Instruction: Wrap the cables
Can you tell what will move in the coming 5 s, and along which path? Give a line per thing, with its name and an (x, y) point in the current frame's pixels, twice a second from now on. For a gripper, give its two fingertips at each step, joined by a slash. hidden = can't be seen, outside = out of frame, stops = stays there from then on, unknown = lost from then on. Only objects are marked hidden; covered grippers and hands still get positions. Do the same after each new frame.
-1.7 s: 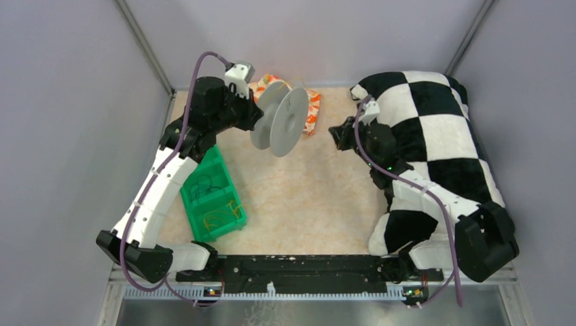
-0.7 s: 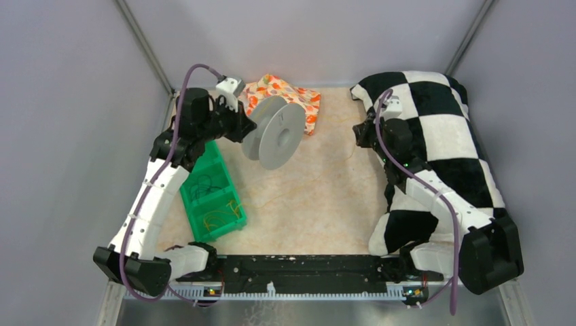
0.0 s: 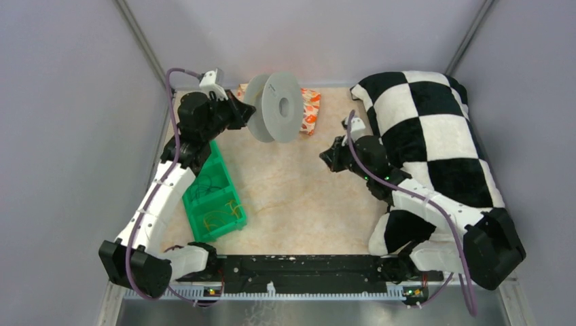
grey cable spool: (274, 108) (266, 108) (273, 122) (283, 139) (287, 151) (289, 159) (287, 150) (279, 114) (269, 82) (267, 74) (263, 70)
thin yellow cable: (311, 144) (290, 187) (288, 179) (289, 159) (293, 146) (305, 143) (299, 138) (277, 126) (266, 137) stops
robot's left gripper: (253, 108)/(253, 108) (248, 116)/(248, 116) (260, 120)/(260, 120) (273, 135)/(273, 135) (275, 144)/(275, 144) (274, 152)/(274, 152) (272, 146)/(272, 146) (260, 111)/(260, 111) (245, 85)/(245, 85) (243, 80)/(243, 80) (241, 77)/(241, 77)
robot's right gripper: (321, 154)/(321, 154) (290, 177)/(290, 177) (282, 172)/(282, 172) (289, 159)/(289, 159) (308, 144)/(308, 144) (324, 138)/(325, 137) (325, 146)/(340, 139) (315, 157)/(331, 151) (299, 162)/(314, 160) (272, 165)/(285, 163) (269, 162)/(281, 162)

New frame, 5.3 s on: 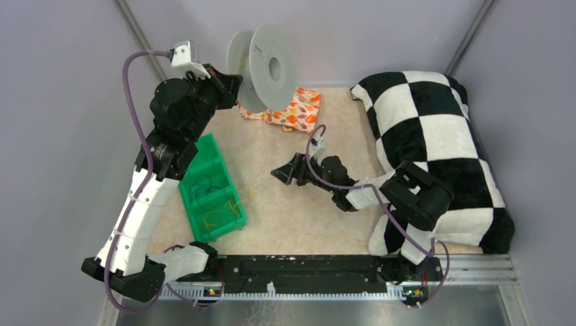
grey cable spool: (261, 68) (260, 68) (259, 68) (251, 78) (256, 91) (261, 101) (260, 104) (264, 104) (279, 112) (286, 144) (293, 158)
thin yellow cable: (264, 138) (264, 135) (265, 132) (277, 161) (286, 166) (281, 168) (274, 168) (274, 168) (284, 158) (294, 152) (301, 148)
robot's left gripper: (239, 76)/(239, 76) (238, 76)/(238, 76) (237, 76)/(237, 76) (232, 87)/(232, 87) (240, 99)/(240, 99) (246, 108)/(246, 108) (243, 110)/(243, 110) (243, 110)/(243, 110) (265, 113)/(265, 113) (278, 133)/(278, 133) (280, 148)/(280, 148)
robot's right gripper: (272, 171)/(283, 170) (257, 165)/(269, 160) (258, 160)/(258, 160) (286, 175)/(286, 175) (288, 190)/(288, 190) (280, 190)/(280, 190) (269, 197)/(270, 197) (267, 196)/(267, 196) (278, 170)/(278, 170) (289, 160)/(289, 160) (303, 150)/(303, 150)

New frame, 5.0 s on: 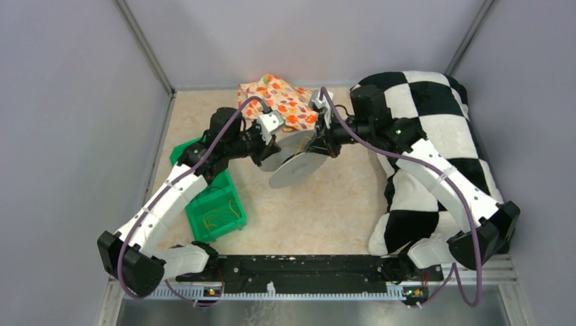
grey cable spool: (293, 159) (292, 171) (292, 159) (292, 121) (286, 86) (283, 75) stops
thin yellow cable: (301, 148) (310, 153) (294, 147) (280, 106) (266, 77) (261, 68) (261, 64) (261, 64) (261, 64) (260, 64) (261, 71)
robot's left gripper: (280, 149)/(280, 149) (278, 159)/(278, 159) (275, 146)/(275, 146) (269, 111)/(269, 111) (260, 83)/(260, 83) (256, 74)/(256, 74) stops
robot's right gripper: (305, 149)/(305, 149) (322, 142)/(322, 141) (323, 160)/(335, 152) (335, 157)/(354, 151) (324, 161)/(341, 156) (307, 159)/(322, 155) (297, 147)/(311, 144) (285, 143)/(299, 138) (283, 133)/(296, 129) (286, 129)/(296, 127) (292, 143)/(292, 143)

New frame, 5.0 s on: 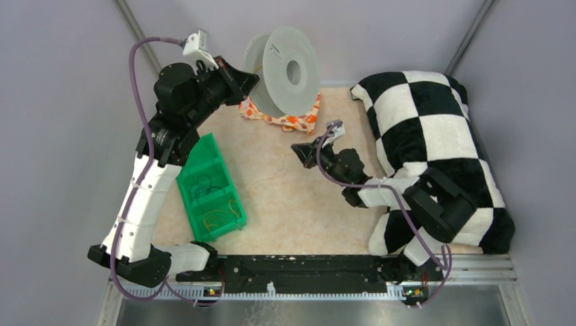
grey cable spool: (282, 72) (275, 89) (274, 106) (286, 127) (291, 149) (291, 164) (290, 168) (291, 168) (289, 167) (289, 166) (296, 158)
thin yellow cable: (261, 72) (299, 162) (278, 167) (279, 167) (289, 162) (298, 159) (305, 159) (310, 155) (306, 151) (294, 153) (293, 146)
robot's left gripper: (256, 76)/(256, 76) (254, 92)/(254, 92) (256, 107)/(256, 107) (269, 124)/(269, 124) (281, 142)/(281, 142) (277, 154)/(277, 154) (274, 159)/(274, 159) (275, 157)/(275, 157) (273, 157)/(273, 157) (272, 156)/(272, 156) (279, 149)/(279, 149)
robot's right gripper: (292, 144)/(292, 144) (288, 176)/(288, 176) (268, 179)/(268, 179) (275, 159)/(275, 159) (284, 149)/(284, 149) (298, 154)/(298, 154) (310, 152)/(310, 152) (316, 152)/(318, 149) (326, 149)/(336, 140) (334, 155)/(348, 149) (326, 165)/(339, 162)

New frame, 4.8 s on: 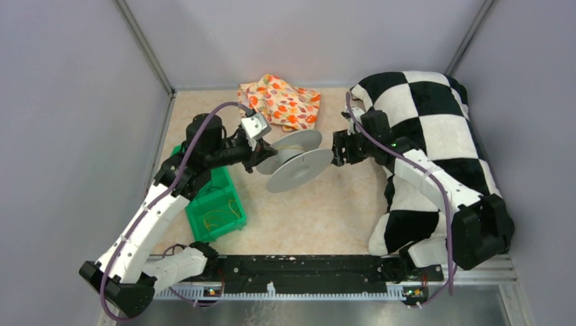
grey cable spool: (295, 161) (299, 151) (302, 142) (302, 133) (300, 125) (294, 115) (276, 91) (283, 96) (286, 85) (290, 80) (288, 79)
thin yellow cable: (292, 150) (295, 139) (297, 129) (294, 120) (289, 113) (281, 106) (259, 88) hidden hidden hidden hidden
robot's left gripper: (277, 151)/(277, 151) (280, 141)/(280, 141) (281, 134)/(281, 134) (282, 128)/(282, 128) (277, 120)/(277, 120) (272, 114)/(272, 114) (254, 93)/(254, 93) (259, 95)/(259, 95) (256, 80)/(256, 80) stops
robot's right gripper: (329, 159)/(342, 155) (323, 166)/(335, 164) (320, 167)/(331, 166) (316, 162)/(326, 162) (314, 163)/(323, 164) (317, 166)/(327, 166) (330, 153)/(343, 153) (325, 141)/(337, 141) (333, 122)/(342, 120) (330, 113)/(334, 110) (314, 105)/(319, 99)

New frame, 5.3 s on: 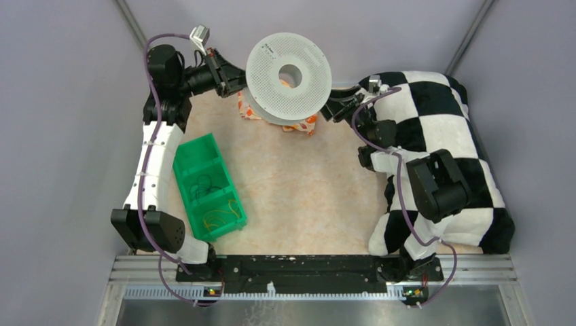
grey cable spool: (287, 78) (286, 79) (282, 80) (279, 80) (273, 82) (273, 88) (273, 97) (273, 109) (273, 111) (276, 129) (276, 122)
thin yellow cable: hidden hidden hidden hidden hidden hidden hidden (258, 118) (260, 105) (267, 127) (268, 120)
robot's left gripper: (258, 77)/(258, 77) (256, 77)/(256, 77) (254, 80)/(254, 80) (248, 79)/(248, 79) (241, 86)/(241, 86) (247, 95)/(247, 95) (253, 99)/(253, 99) (255, 105)/(255, 105) (256, 106)/(256, 106) (261, 126)/(261, 126) (260, 113)/(260, 113)
robot's right gripper: (312, 95)/(316, 89) (308, 93)/(310, 89) (308, 92)/(309, 91) (311, 103)/(311, 103) (296, 118)/(296, 117) (271, 138)/(271, 138) (270, 140)/(270, 140) (268, 146)/(268, 145) (268, 149)/(268, 149) (270, 161)/(275, 160) (284, 169)/(291, 165)

